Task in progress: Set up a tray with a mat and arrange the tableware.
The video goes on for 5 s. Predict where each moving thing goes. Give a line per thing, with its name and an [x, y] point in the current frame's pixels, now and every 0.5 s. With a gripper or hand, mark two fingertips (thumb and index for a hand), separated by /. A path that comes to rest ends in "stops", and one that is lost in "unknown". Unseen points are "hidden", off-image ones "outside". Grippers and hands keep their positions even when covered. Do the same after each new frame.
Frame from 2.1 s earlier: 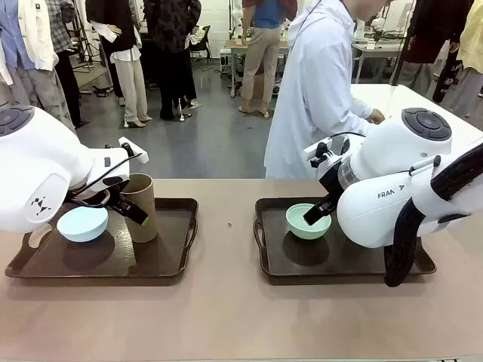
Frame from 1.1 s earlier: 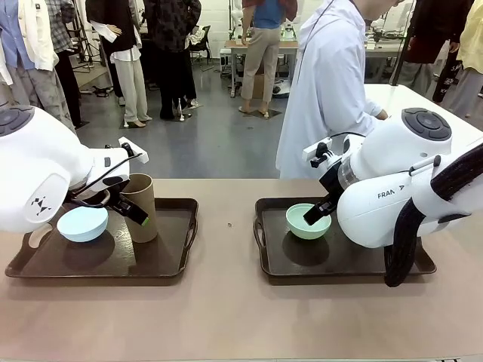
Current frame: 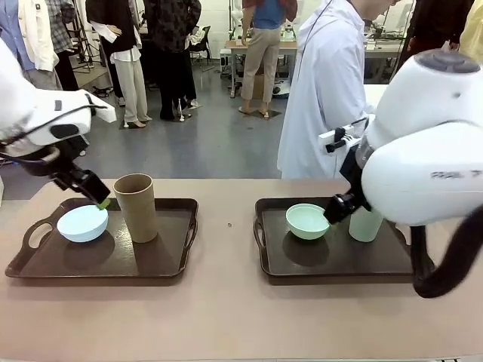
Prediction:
teal cloth mat: hidden hidden [386, 118] [366, 121] [330, 129] [272, 131] [215, 133] [182, 140] [161, 148] [134, 157] [126, 159]
hand on the left: outside outside [382, 109]/[388, 119] [358, 112]/[360, 123] [316, 116]/[313, 128] [256, 117]/[251, 127] [202, 118]/[194, 125] [174, 124]/[166, 128] [150, 130]/[138, 134] [115, 141]/[102, 146] [101, 142]/[89, 149]
hand on the right: outside outside [377, 102]/[380, 108] [367, 107]/[370, 111] [336, 115]/[344, 117] [285, 118]/[292, 124] [233, 125]/[238, 133] [202, 135]/[203, 143] [185, 141]/[188, 151] [164, 149]/[169, 158] [156, 147]/[164, 155]
robot's left gripper: [106, 203]/[73, 185] [102, 214]/[70, 202] [76, 185]/[59, 195] [11, 186]/[5, 208] outside stops
robot's right gripper: [362, 207]/[329, 223] [405, 228]/[367, 244] [453, 219]/[421, 210] [472, 232]/[452, 210] [472, 229]/[457, 205] stops

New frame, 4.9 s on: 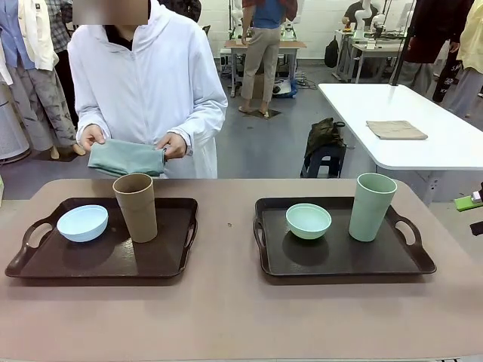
teal cloth mat: [127, 158] [121, 161] [121, 160] [125, 156] [139, 147] [143, 149] [147, 152] [142, 150] [153, 151] [152, 154] [152, 149]
hand on the left: [103, 142]/[91, 149] [96, 145]/[84, 152] [96, 144]/[84, 151] [101, 144]/[90, 152] [116, 152]/[109, 162] [128, 132]/[125, 145] [139, 122]/[131, 136] [139, 121]/[138, 127] [144, 121]/[144, 127] [145, 121]/[142, 127] [135, 118]/[132, 125]
hand on the right: [157, 146]/[165, 155] [150, 148]/[159, 156] [149, 146]/[157, 155] [149, 140]/[157, 149] [150, 118]/[156, 127] [145, 122]/[144, 131] [144, 122]/[140, 133] [153, 113]/[149, 129] [151, 120]/[157, 131] [148, 120]/[151, 129] [158, 117]/[159, 123]
robot's left gripper: outside outside outside outside [3, 188]/outside [13, 173]/outside [9, 178]/outside [9, 180]/outside [14, 183]/outside [32, 197]/outside [52, 198]/[16, 199]
robot's right gripper: [473, 231]/[457, 207] [473, 231]/[457, 207] [473, 231]/[457, 207] [473, 231]/[457, 207] [469, 226]/[452, 204] [380, 159]/[359, 149] [301, 122]/[277, 126] [274, 134]/[254, 140] [276, 128]/[257, 135] [227, 157]/[217, 174] [182, 173]/[178, 194]

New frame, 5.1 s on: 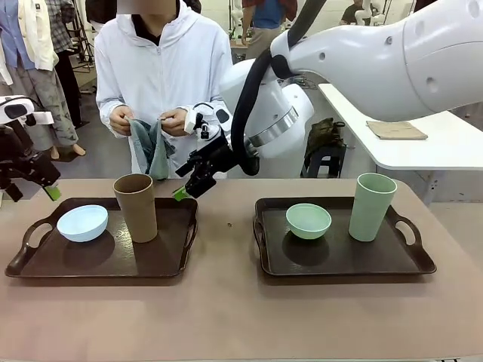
tall brown cup: [137, 207] [137, 207] [137, 207] [137, 207] [132, 209] [130, 208] [128, 207] stops
teal cloth mat: [152, 148] [149, 153] [149, 148] [149, 138] [140, 131] [138, 129] [140, 131] [149, 129] [151, 137] [142, 144] [137, 146]
hand on the left: [133, 118]/[129, 124] [115, 118]/[110, 126] [97, 111]/[93, 118] [88, 99]/[85, 106] [91, 67]/[92, 75] [115, 66]/[115, 73] [130, 78]/[131, 82] [133, 96]/[137, 101] [130, 104]/[130, 110] [129, 104]/[123, 110] [133, 105]/[125, 112]
hand on the right: [161, 116]/[162, 122] [180, 115]/[184, 121] [200, 111]/[202, 118] [209, 111]/[208, 118] [198, 130]/[198, 137] [166, 112]/[164, 122] [141, 89]/[139, 98] [145, 82]/[143, 89] [151, 101]/[150, 109] [143, 110]/[142, 116] [138, 108]/[138, 114]
robot's left gripper: [56, 198]/[21, 199] [61, 197]/[28, 198] [63, 198]/[30, 199] [72, 208]/[41, 207] [73, 214]/[42, 213] [74, 220]/[43, 219] [77, 224]/[46, 222] [84, 217]/[52, 217] [77, 221]/[69, 221] stops
robot's right gripper: [179, 176]/[175, 197] [178, 179]/[175, 200] [177, 184]/[174, 205] [162, 198]/[161, 216] [148, 205]/[147, 223] [145, 204]/[140, 223] [138, 205]/[131, 224] [138, 206]/[131, 225] [131, 217]/[130, 218] [134, 211]/[130, 223] [135, 211]/[130, 223]

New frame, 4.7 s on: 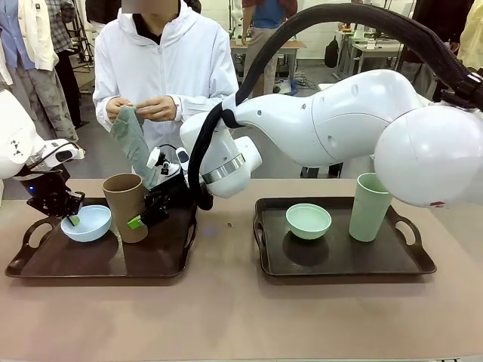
light blue bowl: [86, 223] [86, 222] [75, 203] [51, 167] [40, 151] stops
tall brown cup: [127, 207] [129, 203] [141, 172] [157, 136] [163, 126] [164, 128] stops
teal cloth mat: [137, 145] [137, 146] [139, 147] [137, 129] [129, 135] [121, 164] [113, 194] [106, 219] [102, 244] stops
hand on the left: [131, 105]/[122, 111] [135, 106]/[128, 112] [116, 104]/[114, 111] [72, 70]/[72, 78] [43, 79]/[41, 86] [28, 130]/[25, 136] [13, 180]/[8, 186] [5, 218]/[1, 225] [15, 226]/[6, 246] [62, 199]/[51, 207] [69, 191]/[64, 196]
hand on the right: [137, 106]/[137, 112] [139, 109]/[138, 115] [156, 110]/[155, 116] [180, 77]/[180, 84] [187, 85]/[187, 92] [186, 136]/[185, 143] [185, 186]/[183, 195] [176, 222]/[178, 232] [176, 234]/[184, 248] [190, 203]/[199, 212] [200, 188]/[203, 194]
robot's left gripper: [76, 223]/[71, 223] [72, 222]/[71, 222] [60, 212]/[59, 212] [32, 165]/[30, 165] [18, 153]/[16, 153] stops
robot's right gripper: [131, 216]/[130, 220] [136, 209]/[131, 224] [147, 179]/[141, 192] [165, 133]/[156, 150] [175, 142]/[167, 160] [173, 138]/[165, 156] stops

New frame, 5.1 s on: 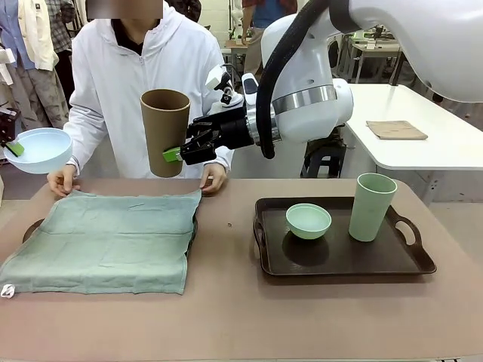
light blue bowl: [38, 151] [38, 151] [39, 152] [45, 162] [56, 184] [64, 198] [68, 200] [74, 203] [85, 213] [93, 222] [91, 226]
tall brown cup: [165, 131] [165, 131] [165, 133] [162, 145] [152, 175] [149, 193] [150, 199] [150, 204] [149, 209] [147, 213] [146, 213]
hand on the left: [68, 191]/[64, 195] [100, 172]/[93, 171] [143, 178]/[138, 182] [134, 180]/[129, 185] outside outside outside [185, 183]/[180, 192] outside outside outside
hand on the right: [202, 186]/[203, 192] [225, 170]/[229, 173] [242, 177]/[247, 181] [236, 177]/[241, 182] outside outside outside outside outside outside outside
robot's left gripper: [20, 153]/[18, 153] [20, 153]/[18, 153] [20, 153]/[18, 153] [26, 163]/[25, 164] [41, 188]/[40, 188] [48, 204]/[46, 204] [49, 205]/[48, 205] [63, 204]/[61, 204] [75, 219]/[74, 219] [77, 224]/[75, 224] [83, 226]/[67, 227]
robot's right gripper: [174, 138]/[165, 156] [174, 138]/[165, 156] [174, 138]/[165, 156] [171, 151]/[163, 168] [156, 181]/[150, 199] [157, 197]/[153, 216] [157, 199]/[153, 218] [158, 213]/[155, 232] [155, 211]/[153, 229] [154, 215]/[152, 233] [155, 213]/[152, 235]

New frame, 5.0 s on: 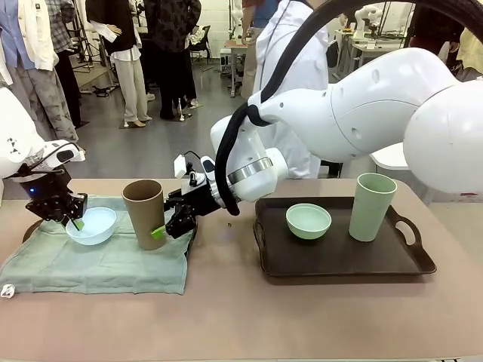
beige cloth mat: hidden [396, 130] [396, 130] [396, 130] [389, 130] [387, 123] [383, 124] [359, 134] [331, 145] [320, 155] [324, 158]
hand on the left: outside outside outside [404, 129]/[407, 137] [407, 128]/[414, 138] [402, 123]/[414, 131] [382, 119]/[383, 128] [350, 134]/[350, 141] outside [293, 146]/[289, 155] [295, 148]/[290, 157]
hand on the right: outside outside outside [377, 115]/[385, 117] [381, 116]/[390, 118] [383, 112]/[395, 114] [375, 112]/[385, 113] [359, 120]/[366, 121] [344, 130]/[349, 128] [338, 142]/[349, 146] [345, 145]/[357, 152]
robot's left gripper: [83, 226]/[67, 227] [82, 220]/[51, 222] [68, 199]/[40, 201] [79, 177]/[50, 178] [94, 156]/[63, 155] [93, 155]/[61, 154] [93, 155]/[62, 154] [94, 155]/[62, 154] [94, 158]/[62, 157] [100, 156]/[71, 161] [90, 133]/[68, 150]
robot's right gripper: [155, 213]/[152, 235] [173, 206]/[169, 226] [209, 200]/[199, 217] [242, 176]/[217, 184] [277, 169]/[241, 179] [280, 167]/[242, 177] [279, 166]/[241, 177] [279, 167]/[241, 177] [284, 166]/[247, 174] [341, 142]/[306, 134] [401, 158]/[372, 137]

